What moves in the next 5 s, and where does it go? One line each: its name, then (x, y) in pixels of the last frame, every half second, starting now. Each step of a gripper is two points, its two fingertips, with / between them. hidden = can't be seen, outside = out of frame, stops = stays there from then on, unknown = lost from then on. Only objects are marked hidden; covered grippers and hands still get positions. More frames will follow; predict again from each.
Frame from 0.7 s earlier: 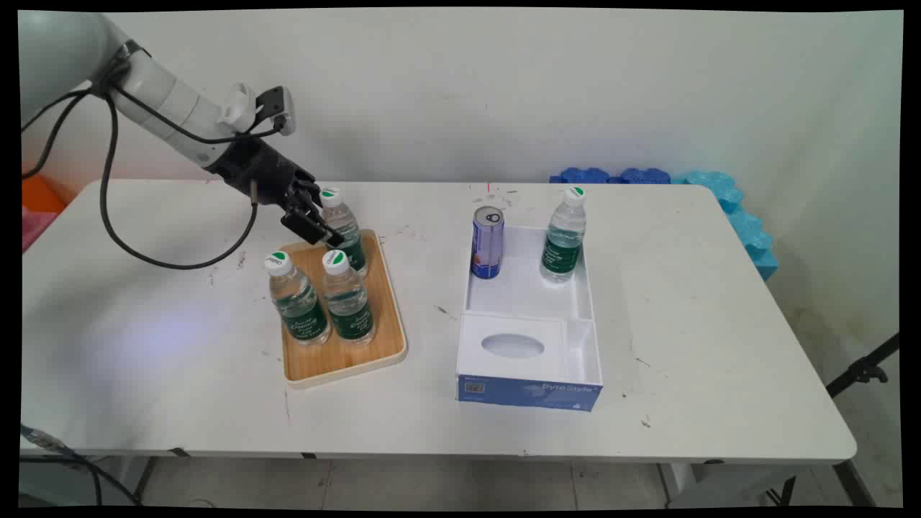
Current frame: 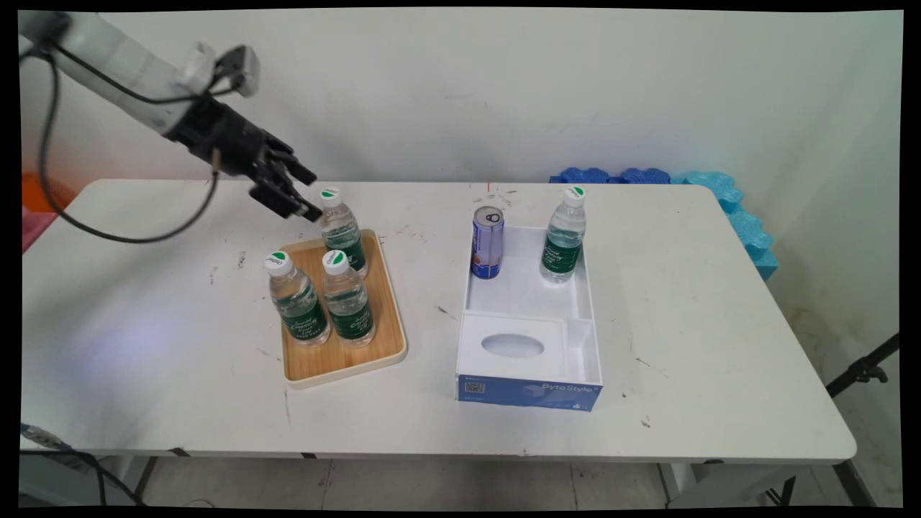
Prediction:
water bottle with green label: (564, 237) (564, 237) (564, 237) (564, 237) (564, 237) (564, 237) (564, 237) (564, 237) (565, 234) (557, 212) (521, 160)
black robot gripper: (318, 217)/(312, 180) (342, 176)/(334, 139) (367, 135)/(355, 98) (419, 128)/(402, 89) (491, 171)/(471, 132) (542, 209)/(524, 171) (574, 232)/(557, 195) (586, 240)/(571, 207) (588, 236)/(577, 209) (580, 213)/(568, 187) (544, 164)/(532, 135)

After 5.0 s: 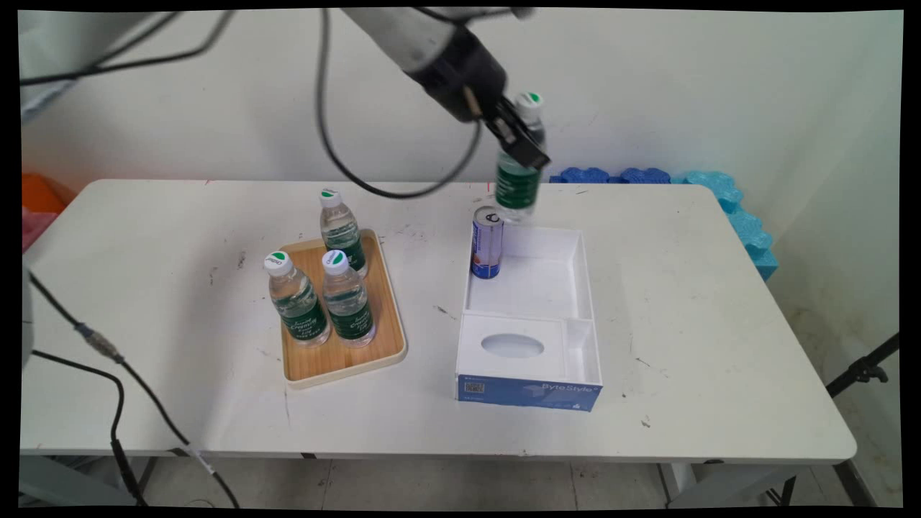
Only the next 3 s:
water bottle with green label: (521, 160) (431, 158) (341, 156) (277, 166) (268, 188) (281, 210) (297, 228)
black robot gripper: (544, 164)/(532, 135) (453, 163)/(444, 134) (362, 162)/(356, 132) (295, 171)/(291, 140) (285, 193)/(282, 163) (297, 214)/(294, 186) (313, 231)/(309, 205)

